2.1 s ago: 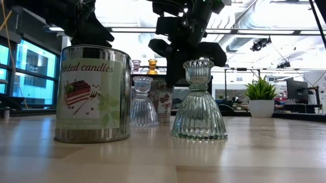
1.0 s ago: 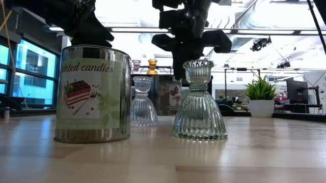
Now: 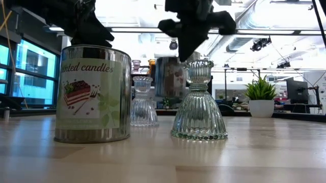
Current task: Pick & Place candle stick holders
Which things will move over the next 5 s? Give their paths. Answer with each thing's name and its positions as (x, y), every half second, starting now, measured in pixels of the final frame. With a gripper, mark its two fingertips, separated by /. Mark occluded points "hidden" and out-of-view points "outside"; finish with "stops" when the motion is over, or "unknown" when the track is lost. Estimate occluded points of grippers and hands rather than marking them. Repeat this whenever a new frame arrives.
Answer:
metal candle tin with brownish picture label: (171, 77) (164, 44) (166, 47) (165, 52) (169, 56) (170, 58) (169, 64) (170, 66) stops
robot's left gripper: (113, 45)/(114, 38) (113, 45)/(114, 38) (113, 44)/(114, 38) (113, 45)/(114, 38) (112, 45)/(114, 39) (112, 46)/(114, 39) (112, 46)/(114, 39) (112, 46)/(114, 39) (112, 46)/(114, 39) (111, 47)/(112, 41) (109, 50)/(111, 44)
robot's right gripper: (182, 61)/(182, 61) (175, 29)/(175, 29) (173, 34)/(173, 34) (171, 40)/(171, 40) (173, 44)/(173, 44) (174, 47)/(174, 47) (173, 53)/(173, 53) (173, 54)/(173, 54) (173, 54)/(173, 54) (181, 40)/(180, 40) (207, 30)/(204, 34)

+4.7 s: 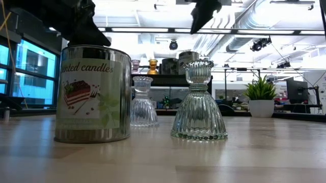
robot's left gripper: (110, 50)/(111, 44) (109, 50)/(111, 45) (111, 54)/(113, 49) (126, 64)/(130, 59) (130, 63)/(137, 57) (130, 70)/(140, 64) (131, 77)/(142, 71) (132, 83)/(143, 78) (130, 89)/(141, 85) (129, 92)/(140, 88) (132, 89)/(134, 88)
robot's right gripper: (193, 34)/(191, 35) (218, 36)/(214, 40) (222, 58)/(219, 59) (222, 79)/(221, 79) (224, 83)/(223, 82) (225, 82)/(223, 81) stops

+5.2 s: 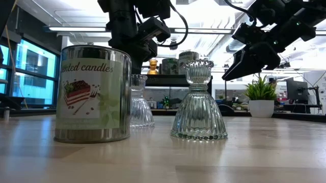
clear ribbed glass candlestick holder: (137, 101) (137, 101) (139, 95) (145, 65) (140, 46) (138, 49) (136, 46) (132, 55) (131, 60) (131, 62) (132, 64)
robot's left gripper: (132, 89)/(133, 88) (133, 88)/(134, 88) (133, 86)/(134, 85) (140, 52)/(142, 51) (138, 34)/(139, 33) (135, 44)/(136, 43) (133, 37)/(134, 36) (129, 46)/(130, 46) (129, 49)/(130, 49) (129, 55)/(130, 55) (130, 55)/(131, 55)

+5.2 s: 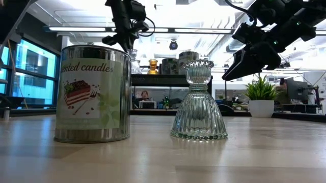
clear ribbed glass candlestick holder: (132, 64) (134, 66) (133, 66) (133, 66) (135, 66) (135, 67) stops
robot's left gripper: (130, 55)/(131, 55) (131, 59)/(132, 59) (130, 60)/(131, 59) (129, 60)/(130, 60) (131, 61)/(134, 60) (132, 61)/(135, 60) (132, 61)/(135, 60) (131, 61)/(139, 58) (131, 53)/(138, 50) (133, 40)/(141, 37) (141, 30)/(148, 26)

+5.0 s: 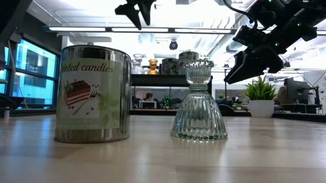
candle tin with green cake label: (93, 94) (93, 94) (93, 94) (93, 94) (92, 94) (92, 94) (92, 94) (92, 94) (92, 94) (92, 94) (112, 95)
robot's left gripper: (141, 30)/(148, 26) (143, 16)/(150, 10) (96, 28)/(107, 23) (87, 50)/(104, 45) (71, 67)/(89, 63) (66, 78)/(82, 75) (68, 83)/(81, 80) (73, 85)/(80, 83) (76, 84)/(77, 84) (77, 85)/(77, 85) (117, 90)/(117, 90)

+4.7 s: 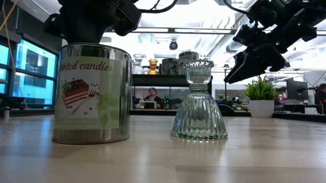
candle tin with green cake label: (92, 94) (125, 96) (158, 99) (178, 101) stops
robot's left gripper: (86, 86)/(86, 86) (135, 92)/(135, 92) (160, 90)/(160, 90) (163, 87)/(163, 87) (161, 87)/(165, 86) (160, 87)/(167, 84) (164, 79)/(171, 76) (149, 66)/(155, 66) (141, 57)/(146, 57) (141, 59)/(145, 56) (136, 58)/(136, 53)
robot's right gripper: (228, 83)/(224, 82) (229, 84)/(225, 83) (230, 85)/(226, 84) (230, 85)/(226, 84) (231, 86)/(227, 85) (232, 86)/(227, 85) (231, 86)/(227, 85) (233, 85)/(227, 84) (230, 67)/(223, 66) (234, 64)/(223, 62) (234, 80)/(217, 78)

